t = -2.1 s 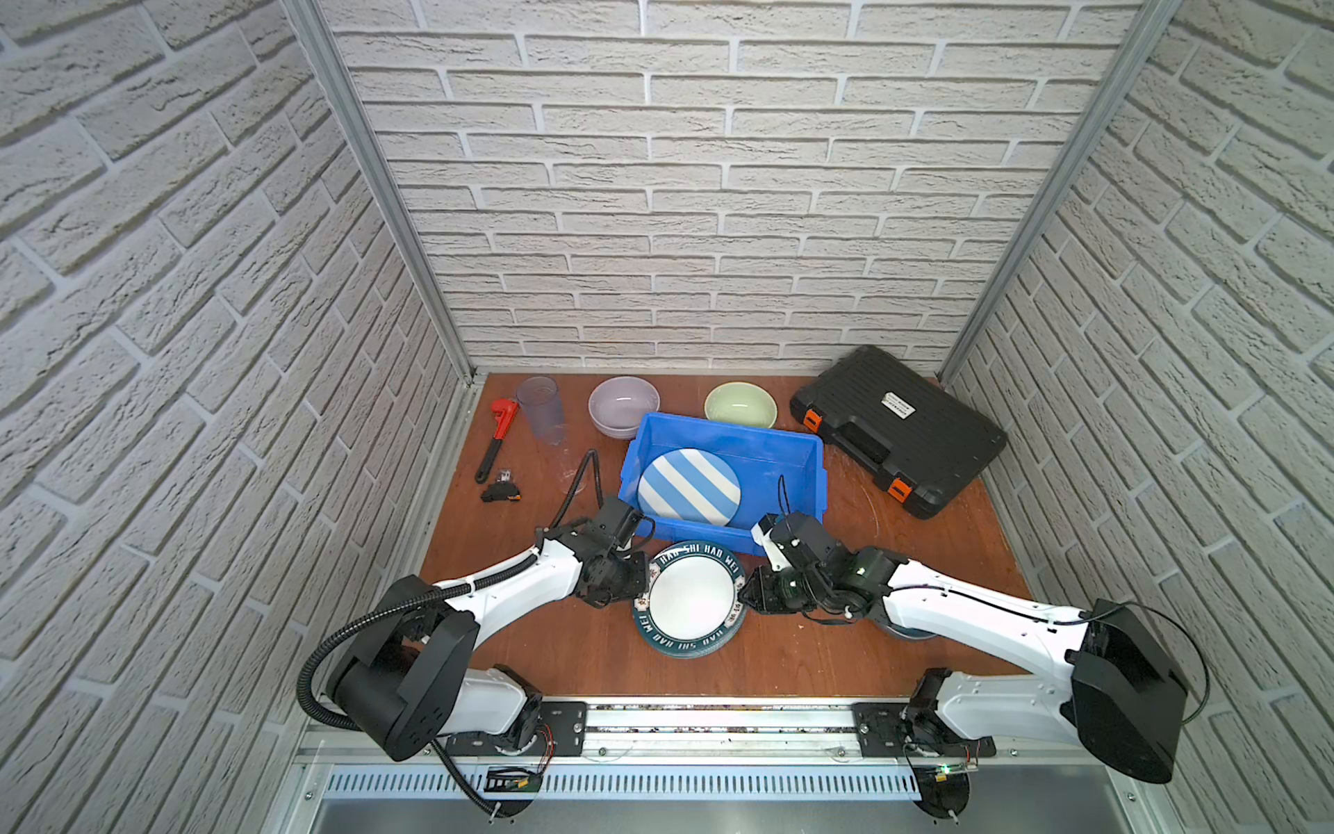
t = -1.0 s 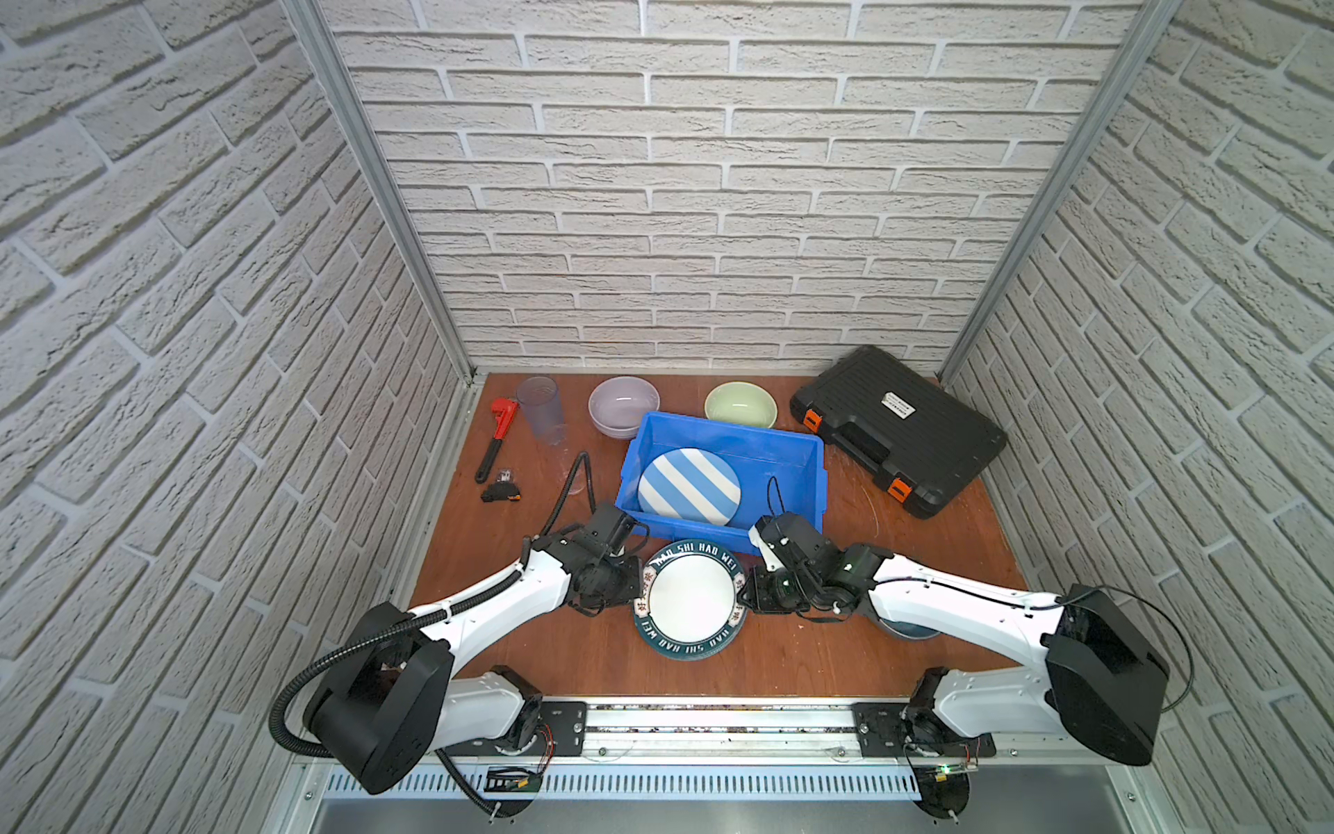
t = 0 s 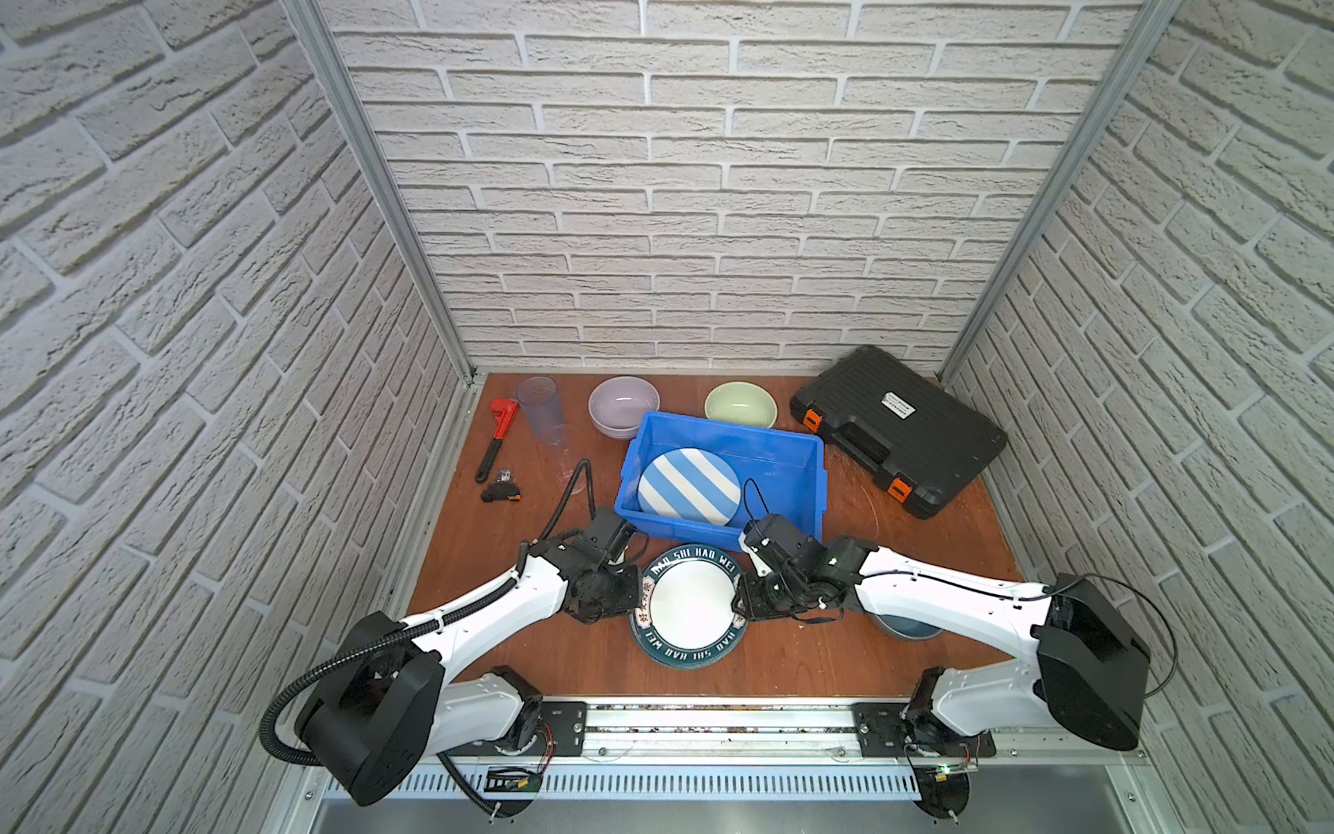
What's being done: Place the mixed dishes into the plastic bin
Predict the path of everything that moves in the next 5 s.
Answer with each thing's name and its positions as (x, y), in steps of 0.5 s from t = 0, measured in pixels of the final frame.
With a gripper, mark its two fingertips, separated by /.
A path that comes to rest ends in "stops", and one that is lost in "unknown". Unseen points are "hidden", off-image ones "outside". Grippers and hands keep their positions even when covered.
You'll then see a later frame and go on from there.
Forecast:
green-rimmed plate with lettering: (690, 605) (692, 605) (692, 605) (692, 605) (692, 604) (691, 603) (687, 603) (688, 603) (691, 599) (686, 563) (704, 498)
robot's left gripper: (631, 607)/(633, 607) (631, 608)/(633, 607) (631, 608)/(633, 607) (631, 609)/(633, 608) (631, 609)/(633, 608) (631, 609)/(633, 609) (630, 609)/(632, 609) (613, 615)/(625, 612) (603, 593)/(626, 587) (580, 531)/(610, 521) (592, 498)/(620, 492)
robot's right gripper: (733, 606)/(750, 604) (737, 598)/(753, 596) (736, 601)/(750, 600) (737, 599)/(750, 599) (736, 599)/(749, 599) (732, 596)/(743, 596) (725, 599)/(731, 599) (721, 596)/(723, 596) (729, 594)/(732, 594) (725, 555)/(727, 555) (748, 491)/(751, 492)

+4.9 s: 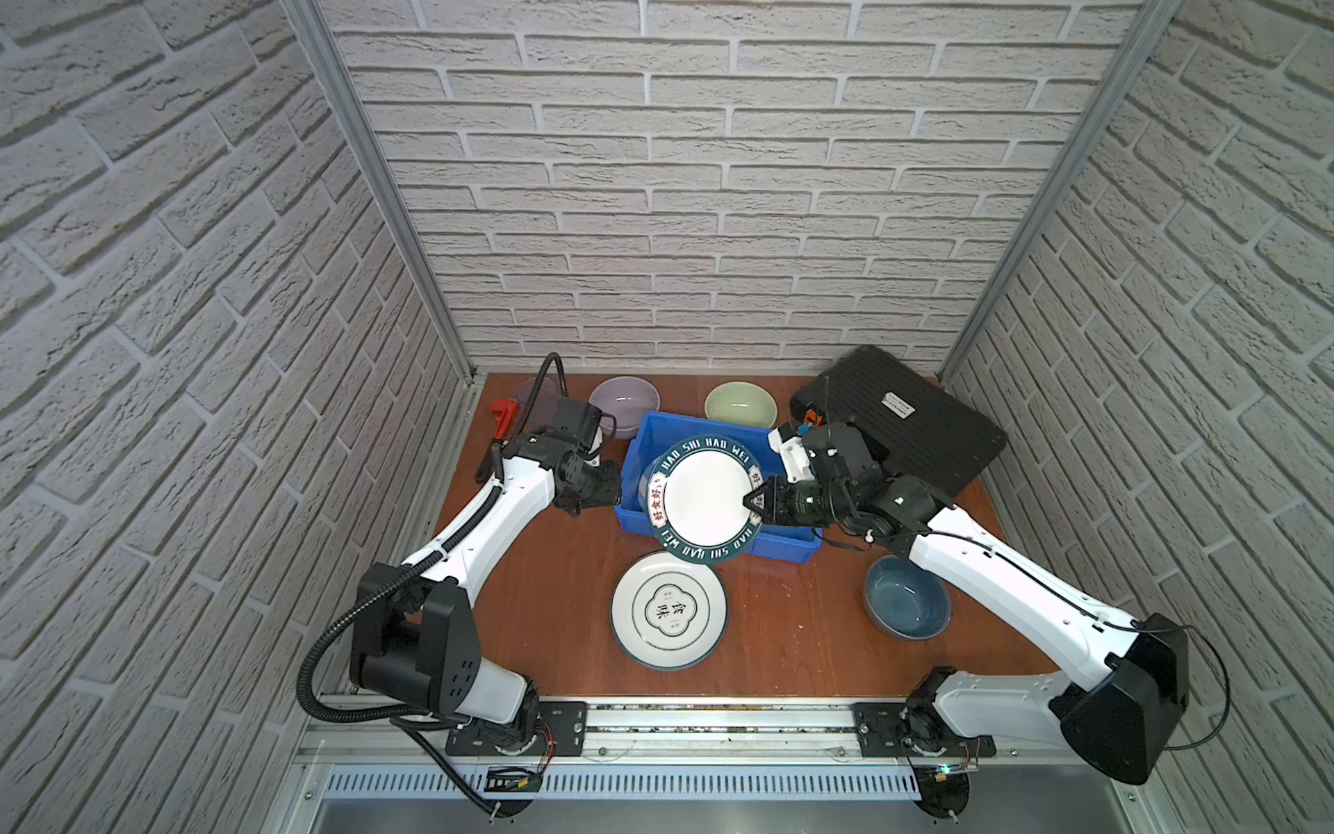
robot's left gripper: (590, 498)/(618, 492) (603, 489)/(630, 484) (611, 488)/(629, 486) (613, 488)/(630, 486) (617, 492)/(634, 490) (617, 493)/(633, 491) (616, 492)/(633, 490) (603, 488)/(626, 486) (596, 553)/(616, 550) (608, 597)/(620, 594) (608, 611)/(618, 608)
robot's right gripper: (745, 498)/(747, 498) (763, 477)/(765, 477) (743, 469)/(746, 469) (727, 481)/(729, 481) (719, 480)/(726, 483) (718, 480)/(731, 483) (724, 484)/(740, 487) (734, 472)/(754, 473) (746, 518)/(766, 514) (731, 594)/(747, 587) (728, 606)/(742, 603)

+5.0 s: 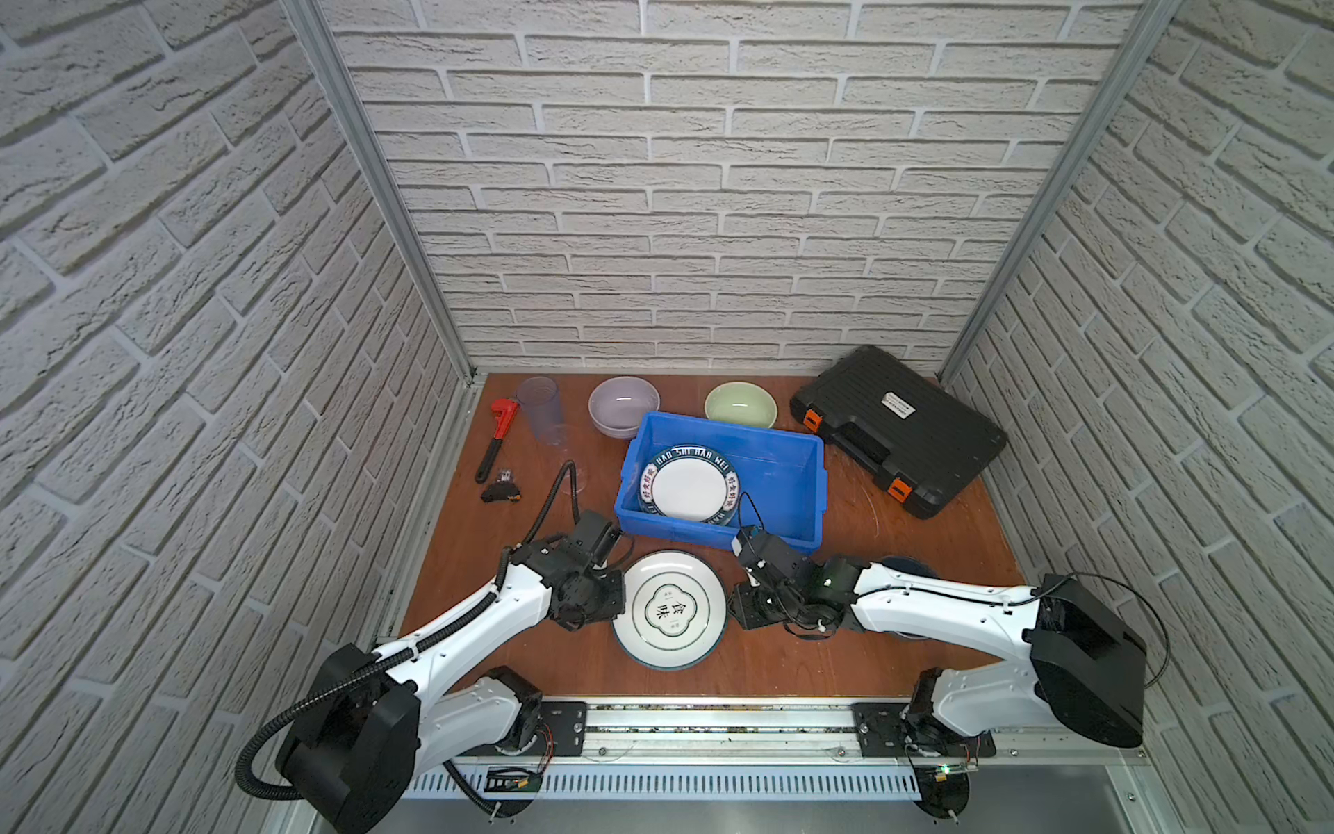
robot's right gripper: (728, 606)/(742, 603) (716, 606)/(728, 605) (714, 605)/(724, 604) (707, 603)/(718, 602) (718, 588)/(733, 586) (713, 592)/(724, 591) (711, 594)/(720, 593) (712, 591)/(723, 590) (710, 590)/(720, 589) (696, 592)/(706, 592) (699, 597)/(704, 597)

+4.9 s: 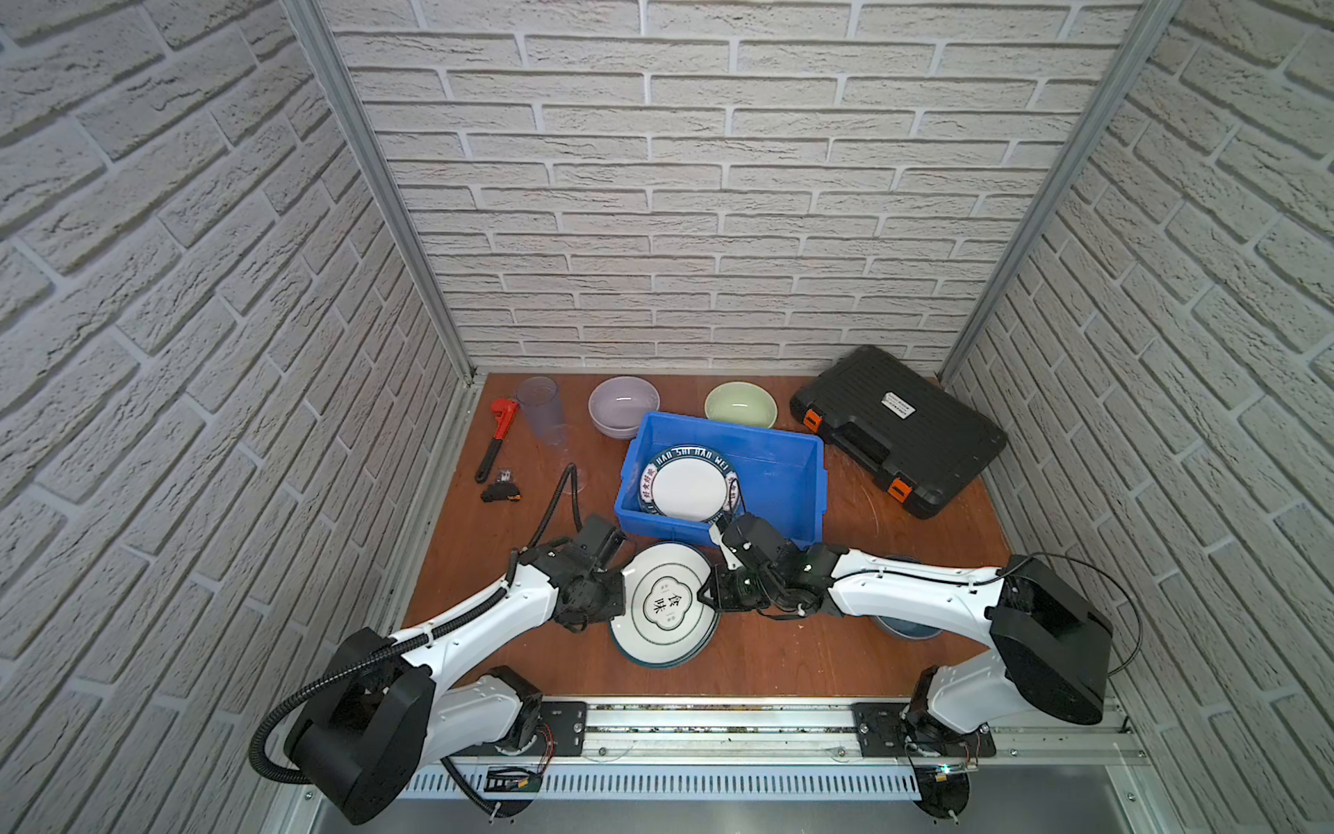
white plate with black emblem: (665, 603) (670, 599) (675, 596) (689, 559) (714, 485) (715, 464) (705, 467) (696, 471) (690, 475) stops
robot's left gripper: (608, 610)/(613, 609) (604, 604)/(614, 602) (600, 586)/(617, 582) (580, 550)/(614, 541) (594, 498)/(624, 492) (609, 493)/(632, 490) stops
robot's right gripper: (697, 595)/(704, 595) (696, 593)/(699, 593) (704, 587)/(706, 587) (730, 555)/(732, 554) (753, 470)/(755, 470) (750, 460)/(752, 460) (728, 466)/(730, 466) (720, 470)/(722, 470) (717, 470)/(727, 472) (724, 474)/(738, 476) (722, 477)/(741, 480)

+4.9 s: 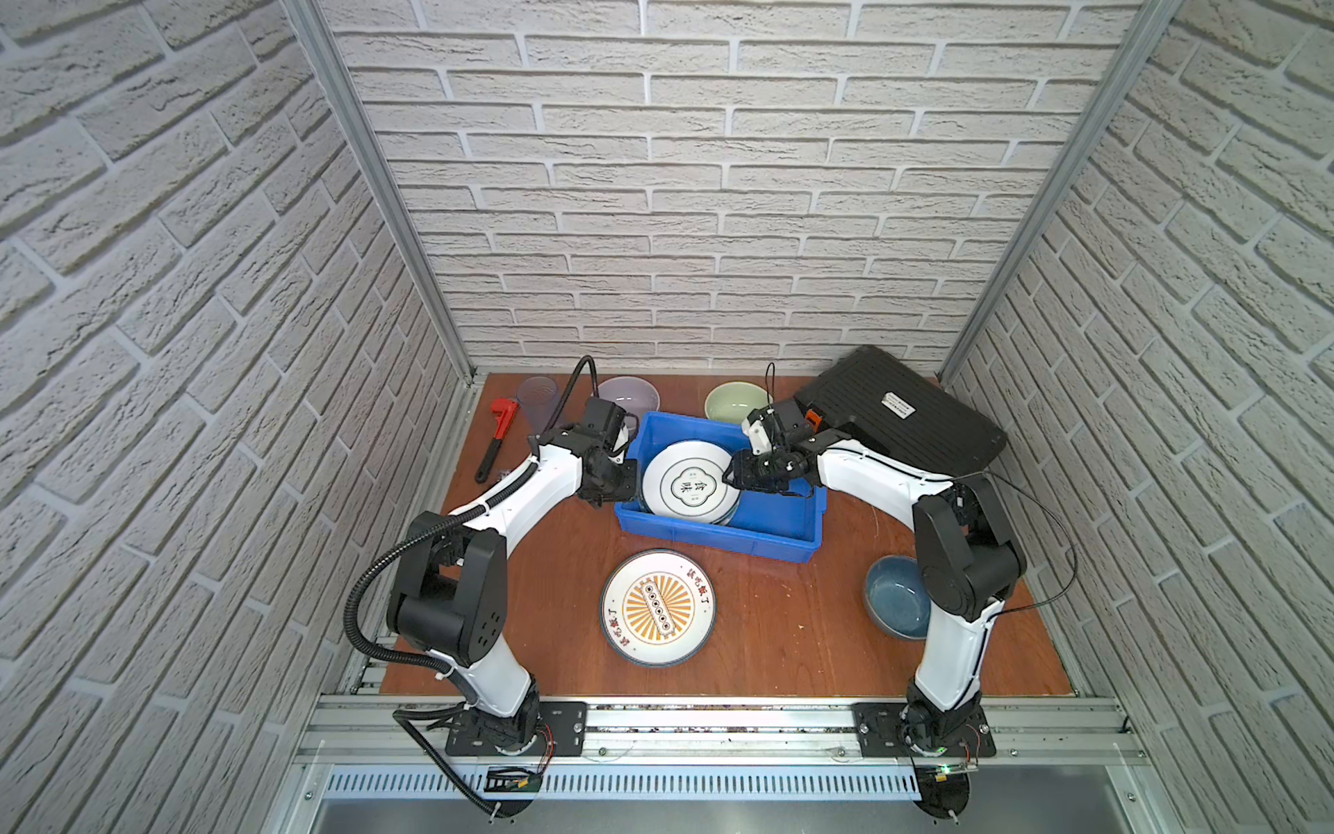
plate with orange sunburst: (659, 607) (659, 607) (659, 607) (659, 607) (659, 607) (659, 608) (660, 607) (664, 602) (666, 604) (671, 596) (695, 539)
robot's left gripper: (619, 492)/(634, 490) (617, 490)/(634, 487) (595, 494)/(627, 489) (577, 562)/(604, 554) (586, 612)/(604, 607) (590, 622)/(602, 618) (605, 615)/(611, 613) (609, 611)/(615, 608) (606, 616)/(624, 609) (599, 567)/(627, 557) (585, 510)/(612, 501)
robot's right gripper: (723, 476)/(741, 478) (720, 477)/(738, 480) (733, 465)/(758, 464) (725, 564)/(747, 556) (716, 603)/(740, 596) (708, 605)/(731, 602) (691, 600)/(710, 599) (698, 599)/(708, 598) (698, 591)/(700, 591) (704, 582)/(706, 582) (738, 526)/(740, 526)

